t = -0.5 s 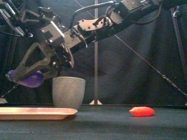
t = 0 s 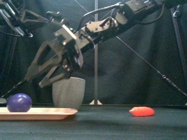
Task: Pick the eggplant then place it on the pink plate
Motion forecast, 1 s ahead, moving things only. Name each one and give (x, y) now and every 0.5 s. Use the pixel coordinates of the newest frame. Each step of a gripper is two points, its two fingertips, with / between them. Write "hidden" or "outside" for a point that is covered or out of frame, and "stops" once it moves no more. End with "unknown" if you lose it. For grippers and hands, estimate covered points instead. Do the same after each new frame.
purple eggplant: (19, 103) (0, 104) (7, 104)
right gripper: (26, 80)/(40, 86) (89, 28)/(91, 42) (133, 13)/(128, 27)

